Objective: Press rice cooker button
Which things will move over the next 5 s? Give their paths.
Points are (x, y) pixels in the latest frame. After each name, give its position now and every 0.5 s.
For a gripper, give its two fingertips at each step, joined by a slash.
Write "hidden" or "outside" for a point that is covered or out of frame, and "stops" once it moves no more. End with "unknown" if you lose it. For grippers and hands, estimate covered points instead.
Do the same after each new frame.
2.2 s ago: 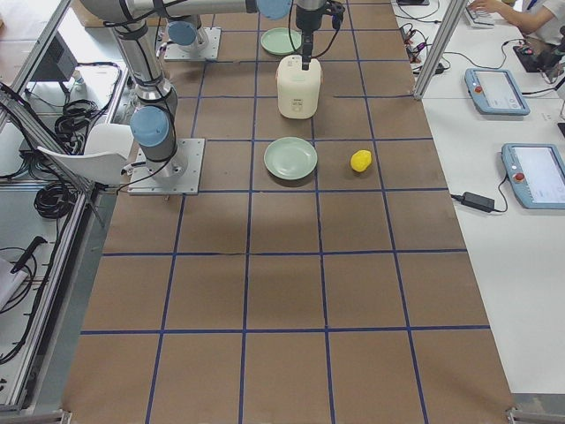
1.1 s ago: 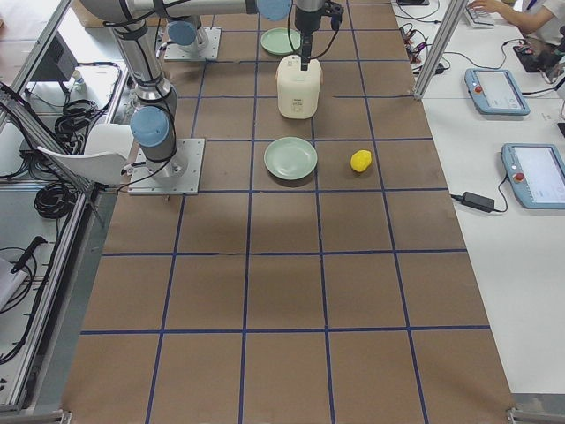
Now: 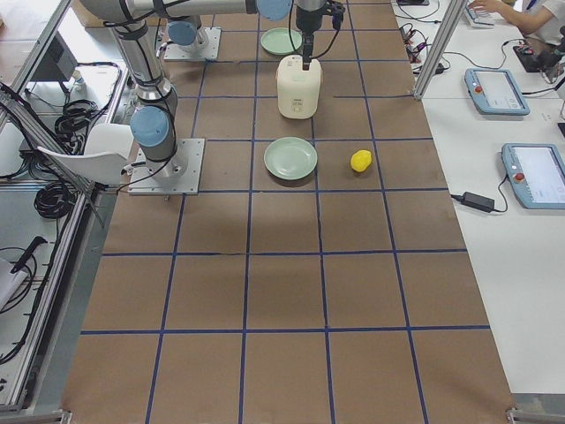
robot's right gripper: (306, 51)/(306, 69) (306, 51)/(306, 67) (303, 58)/(303, 65) (298, 64)/(298, 64) (296, 69)/(296, 69) (301, 71)/(301, 71) (300, 73)/(300, 73) stops

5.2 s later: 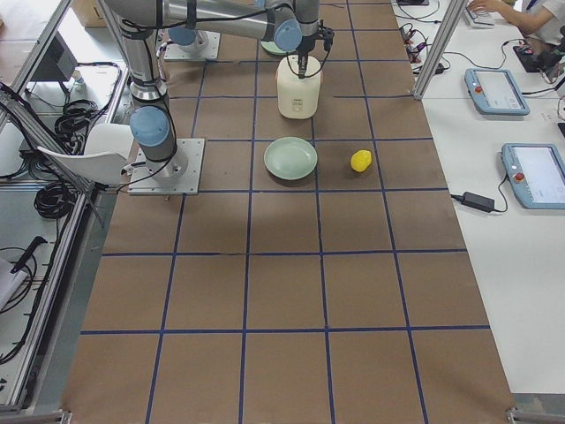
cream rice cooker: (298, 87) (298, 87) (298, 87) (298, 86) (298, 86) (298, 85) (299, 74) (299, 70) stops
robot's right gripper: (301, 78)/(301, 78) (301, 78)/(301, 78) (300, 78)/(300, 78) (300, 79)/(300, 79) (300, 77)/(300, 77) (309, 62)/(309, 63) (317, 52)/(317, 56) (304, 58)/(307, 76) (305, 61)/(308, 79) (312, 54)/(316, 72) (312, 52)/(316, 70)

